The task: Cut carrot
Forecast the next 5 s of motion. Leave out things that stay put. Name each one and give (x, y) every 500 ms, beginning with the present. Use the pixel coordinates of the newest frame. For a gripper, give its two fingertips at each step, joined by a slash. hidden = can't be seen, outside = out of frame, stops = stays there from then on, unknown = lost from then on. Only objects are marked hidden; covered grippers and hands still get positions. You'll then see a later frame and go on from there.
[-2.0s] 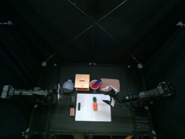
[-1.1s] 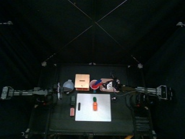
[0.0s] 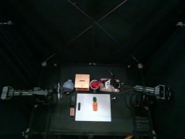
red plastic knife: (98, 83) (99, 91) (97, 98) (94, 99) (93, 99) (93, 100) (94, 101) (95, 103) (96, 104) stops
robot's left gripper: (72, 90)/(72, 90) (72, 91)/(72, 91) (76, 93)/(75, 99) (84, 95)/(83, 102) (90, 95)/(90, 102) (90, 98)/(90, 104) (90, 101)/(89, 102) (91, 103)/(91, 105) (91, 105)/(91, 107) (91, 106)/(91, 107) (91, 107)/(91, 108)
robot's right gripper: (101, 83)/(101, 83) (105, 90)/(105, 89) (101, 97)/(101, 97) (98, 99)/(98, 98) (97, 99)/(97, 99) (97, 99)/(97, 99) (100, 101)/(100, 101) (103, 104)/(103, 104) stops

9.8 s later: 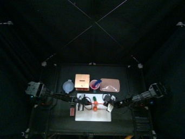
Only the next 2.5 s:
red plastic knife: (96, 104) (105, 102) (110, 102) (110, 103) (110, 104) (110, 105)
robot's left gripper: (91, 105)/(91, 107) (93, 102)/(92, 110) (89, 103)/(88, 110) (88, 102)/(87, 109) (88, 101)/(87, 109) (86, 98)/(86, 105)
robot's right gripper: (103, 103)/(103, 102) (109, 103)/(110, 103) (115, 107)/(116, 107) (113, 110)/(115, 109) (110, 113)/(115, 112) (104, 110)/(107, 107)

